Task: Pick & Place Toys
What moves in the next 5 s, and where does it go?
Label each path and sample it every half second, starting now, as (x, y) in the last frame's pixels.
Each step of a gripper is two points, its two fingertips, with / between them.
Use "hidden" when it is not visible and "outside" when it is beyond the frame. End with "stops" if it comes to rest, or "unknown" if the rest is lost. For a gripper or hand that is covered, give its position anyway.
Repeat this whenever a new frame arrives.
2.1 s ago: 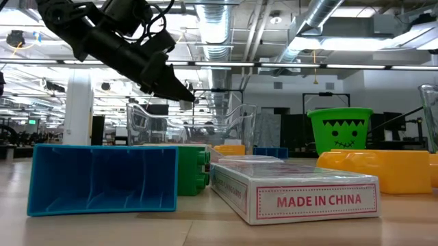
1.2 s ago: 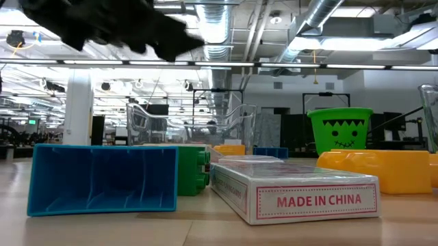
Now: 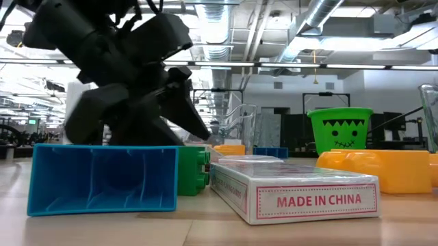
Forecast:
robot's left gripper: (209, 137)/(196, 158) (206, 145)/(196, 163) (204, 143)/(198, 161) (199, 138)/(193, 159) (193, 134)/(189, 156) (186, 141)/(183, 154) (156, 97)/(157, 97) (104, 134)/(86, 126) (99, 149)/(79, 142) (73, 155)/(52, 152) (70, 152)/(51, 148)

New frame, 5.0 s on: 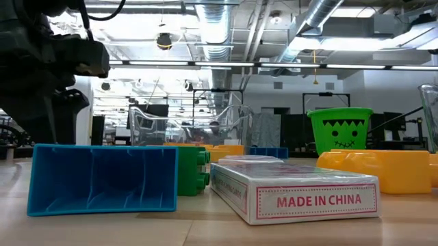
red toy block: hidden hidden hidden (162, 78) (188, 74) (187, 92) (185, 95) (185, 98) (182, 103) (181, 127) (181, 141)
robot's left gripper: (70, 152)/(51, 148) (63, 158)/(54, 158) (60, 163)/(59, 163) (101, 120)/(101, 119) (195, 73)/(195, 73) (190, 95)/(190, 95) (189, 95)/(190, 95) (187, 94)/(190, 95) (189, 92)/(194, 92) (186, 94)/(193, 92) (176, 68)/(166, 57)

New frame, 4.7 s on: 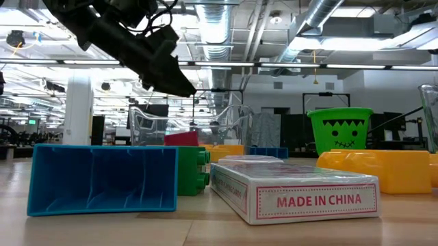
small orange toy: hidden hidden hidden hidden hidden hidden hidden hidden (181, 39) (185, 72) hidden
robot's left gripper: (190, 95)/(195, 92) (149, 57)/(132, 44) (138, 132)/(128, 129) (139, 145)/(131, 144) (135, 148)/(130, 146) (132, 151)/(126, 150) (131, 163)/(126, 163) (129, 164)/(128, 164) (175, 53)/(175, 53) (195, 68)/(195, 68) (194, 97)/(194, 97)

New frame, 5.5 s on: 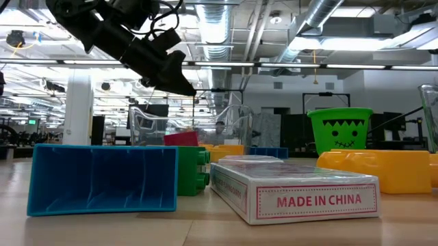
clear plastic container: (190, 135) (190, 135) (190, 135) (195, 135) (201, 135) (205, 135) stops
red toy block: (181, 141) (177, 141) (177, 141) (182, 142) (189, 142) (194, 142) stops
robot's left gripper: (191, 94)/(195, 94) (169, 102)/(170, 102) (137, 103)/(137, 103) (137, 121)/(137, 121) (142, 127)/(142, 127) (145, 123)/(145, 123) (123, 132)/(123, 132) (136, 121)/(136, 121) (151, 123)/(151, 123) (131, 132)/(131, 131) (131, 132)/(126, 129)

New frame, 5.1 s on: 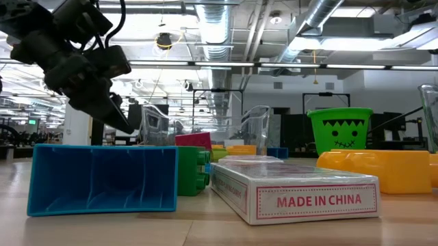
light brown toy: hidden hidden hidden hidden hidden (143, 69) (178, 74) hidden hidden (168, 149) (168, 149)
robot's left gripper: (132, 132)/(127, 128) (131, 135)/(130, 131) (134, 146)/(134, 144) (146, 162)/(146, 161) (138, 167)/(137, 167) (152, 77)/(147, 72) (180, 81)/(183, 79) (185, 98)/(189, 97) (184, 98)/(189, 97) (188, 48)/(179, 38) (153, 20)/(132, 2)
robot's right gripper: outside outside outside outside outside/(413, 0) outside/(414, 7) outside/(403, 9) stops

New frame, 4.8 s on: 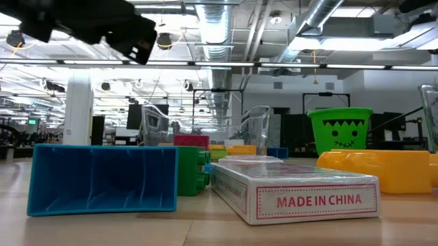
large blue toy block: (104, 179) (104, 179) (104, 179) (104, 179) (109, 181) (120, 187) (132, 195) (135, 197) (135, 197) (133, 202) (131, 204)
green toy block: (181, 170) (181, 170) (181, 170) (181, 170) (181, 170) hidden hidden (171, 167) hidden (171, 171) (171, 171)
robot's left gripper: (153, 24)/(134, 10) (163, 36)/(138, 17) (182, 37)/(162, 15) (156, 124)/(124, 110) (140, 159)/(104, 150) (159, 187)/(118, 186) (119, 201)/(41, 192) (153, 157)/(107, 155) (198, 121)/(167, 116) (192, 154)/(151, 153) (191, 169)/(162, 172)

